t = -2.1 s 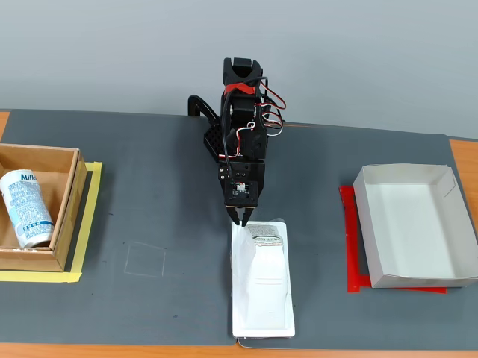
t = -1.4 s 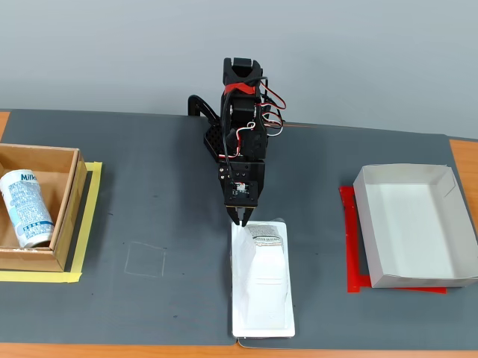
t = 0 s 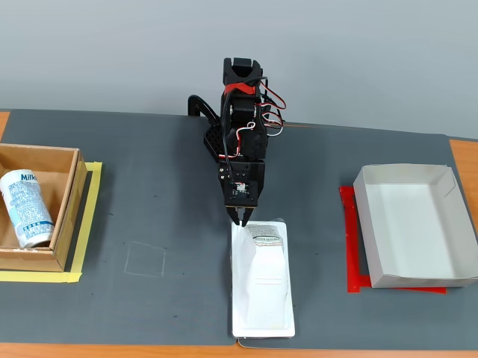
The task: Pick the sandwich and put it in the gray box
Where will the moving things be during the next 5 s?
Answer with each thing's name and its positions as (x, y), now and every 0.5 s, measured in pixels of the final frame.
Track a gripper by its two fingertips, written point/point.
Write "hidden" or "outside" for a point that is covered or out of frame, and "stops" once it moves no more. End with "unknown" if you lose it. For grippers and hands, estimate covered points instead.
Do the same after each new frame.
gripper: (240, 227)/(239, 227) (240, 227)/(239, 227) (240, 227)/(239, 227) (240, 227)/(239, 227) (218, 214)/(218, 214) (236, 202)/(236, 202) (255, 206)/(255, 206) (279, 218)/(248, 222) (299, 231)/(268, 240) (297, 237)/(264, 243) (295, 243)/(259, 248)

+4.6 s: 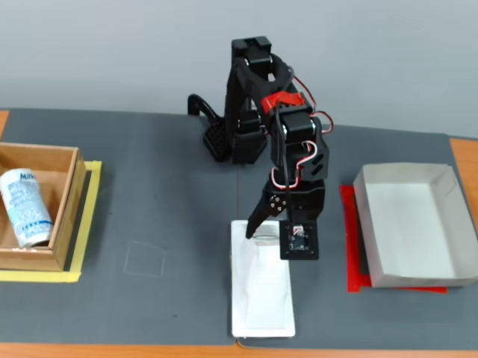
white packaged sandwich: (262, 279) (262, 279) (262, 279) (262, 279) (262, 279) (264, 281) (266, 283) (271, 283) (294, 271) (347, 246) (389, 221)
gripper: (297, 241)/(264, 246) (296, 243)/(259, 248) (296, 255)/(260, 261) (286, 260)/(252, 264) (287, 265)/(252, 270) (285, 266)/(269, 268) (285, 266)/(274, 267) (291, 263)/(281, 265) (303, 244)/(293, 247) (348, 211)/(338, 214) (404, 171)/(395, 177)

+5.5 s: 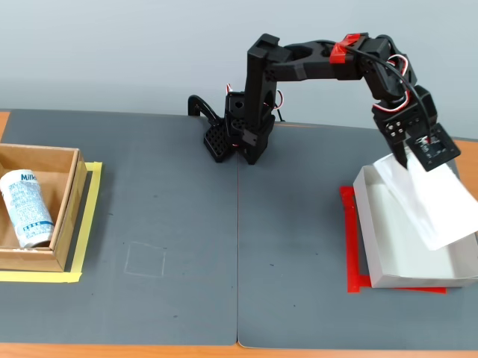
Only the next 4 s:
white packaged sandwich: (429, 195) (408, 213) (422, 230) stops
gripper: (427, 159)/(419, 166) (432, 163)/(417, 176) (430, 169)/(411, 185) (367, 183)/(366, 183) (293, 190)/(293, 190) (259, 210)/(259, 210) (241, 224)/(241, 224) stops

